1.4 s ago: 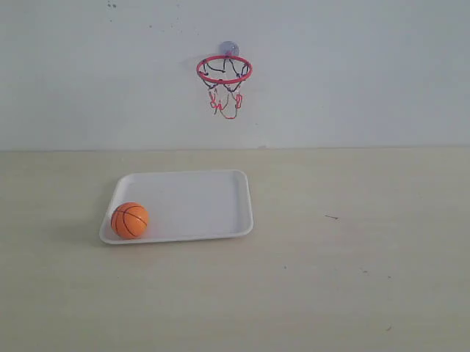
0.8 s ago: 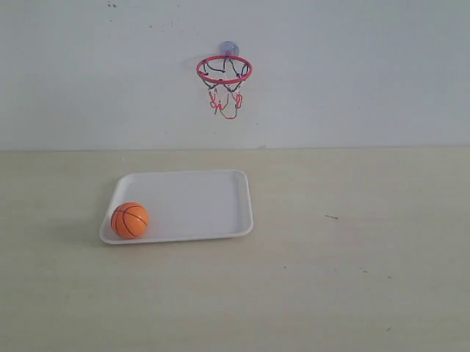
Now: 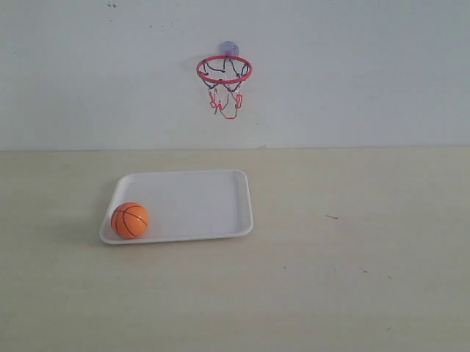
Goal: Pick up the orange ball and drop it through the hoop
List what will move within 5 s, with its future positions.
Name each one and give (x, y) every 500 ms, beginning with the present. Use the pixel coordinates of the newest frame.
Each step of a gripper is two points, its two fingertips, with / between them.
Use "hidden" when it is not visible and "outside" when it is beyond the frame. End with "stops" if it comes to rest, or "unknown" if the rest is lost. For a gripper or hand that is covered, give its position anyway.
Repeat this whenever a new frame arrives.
small orange basketball: (129, 221) (129, 221) (129, 221) (129, 221) (129, 221) (129, 221) (130, 217) (134, 200) (150, 113) (178, 42) (201, 32)
robot's left gripper: outside outside outside (52, 186)/(95, 184) (104, 193)/(148, 203) (109, 206)/(154, 217) (112, 220)/(152, 231) (119, 220)/(145, 228) (136, 101)/(161, 112) (171, 37)/(196, 41) (188, 37)/(211, 38)

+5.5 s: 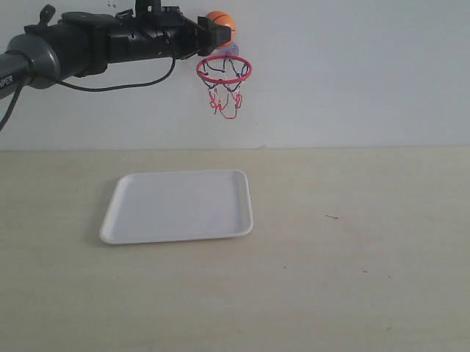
small orange basketball: (217, 29) (216, 29) (260, 129) (310, 205) (347, 285) hidden hidden hidden hidden hidden hidden
robot's left gripper: (206, 32)/(230, 33) (204, 32)/(230, 33) (198, 31)/(229, 32) (177, 66)/(189, 65) (146, 131)/(147, 130) (101, 160)/(103, 160) (53, 160)/(55, 158) outside outside outside outside

